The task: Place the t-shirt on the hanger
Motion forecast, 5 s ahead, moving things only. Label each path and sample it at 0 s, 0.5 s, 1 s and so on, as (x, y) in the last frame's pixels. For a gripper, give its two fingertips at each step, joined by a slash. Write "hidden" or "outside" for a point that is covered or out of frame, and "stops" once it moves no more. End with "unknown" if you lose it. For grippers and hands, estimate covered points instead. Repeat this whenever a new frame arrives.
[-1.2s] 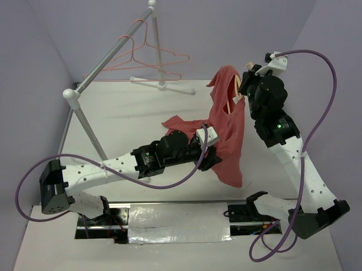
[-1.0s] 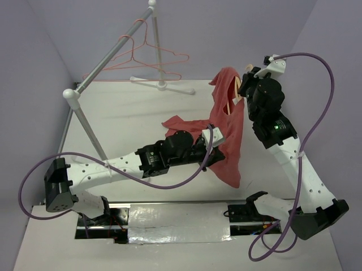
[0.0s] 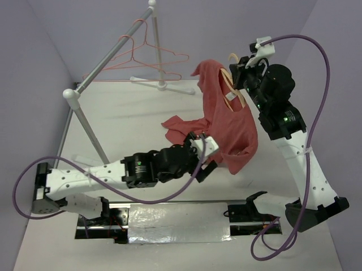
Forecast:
red t-shirt: (219, 121) (220, 132) (220, 139) (218, 147) (218, 155) (213, 162) (196, 163) (180, 163) (177, 162) (176, 162) (172, 158)
cream plastic hanger: (232, 88) (231, 99) (241, 105) (234, 119) (224, 134) (212, 145) (195, 141) (178, 138) (171, 137) (169, 137) (170, 129)
robot's left gripper: (202, 147)/(215, 165) (164, 137)/(182, 151) (174, 132)/(193, 145) (190, 130)/(208, 145) (158, 110)/(176, 132) (177, 134)/(185, 159) (180, 148)/(180, 150) (153, 142)/(154, 144) (143, 139)/(144, 141) (144, 140)/(145, 142) (139, 126)/(148, 143)
robot's right gripper: (231, 65)/(231, 65) (232, 64)/(232, 64) (249, 79)/(249, 79) (233, 102)/(233, 102) (215, 123)/(215, 123) (206, 136)/(206, 136) (200, 135)/(200, 134) (198, 143)/(203, 122) (196, 141)/(195, 125) (193, 149)/(190, 135) (186, 140)/(186, 137)

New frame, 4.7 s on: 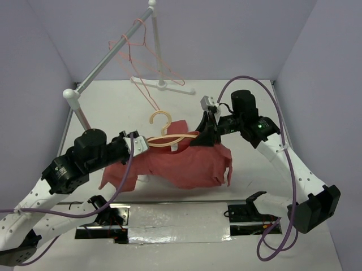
red t-shirt: (173, 163) (171, 156) (167, 149) (157, 138) (144, 119) (133, 118) (127, 120) (132, 121) stops
cream plastic hanger: (169, 137) (170, 124) (168, 113) (151, 103) (130, 78) (118, 79) (111, 82) (115, 81) stops
robot's left gripper: (144, 140)/(145, 142) (133, 116)/(149, 135) (86, 95)/(114, 101) (75, 108)/(101, 106) (67, 110)/(92, 105) (56, 110)/(80, 105) (65, 111)/(89, 108) (107, 110)/(131, 116) (141, 131)/(160, 139) (124, 144)/(146, 146) unknown
robot's right gripper: (189, 144)/(188, 140) (186, 137)/(187, 134) (189, 125)/(191, 123) (170, 116)/(173, 113) (151, 93)/(154, 89) (132, 95)/(135, 91) (129, 94)/(132, 91) (150, 105)/(168, 87) (184, 126)/(204, 121) (198, 136)/(216, 135) unknown

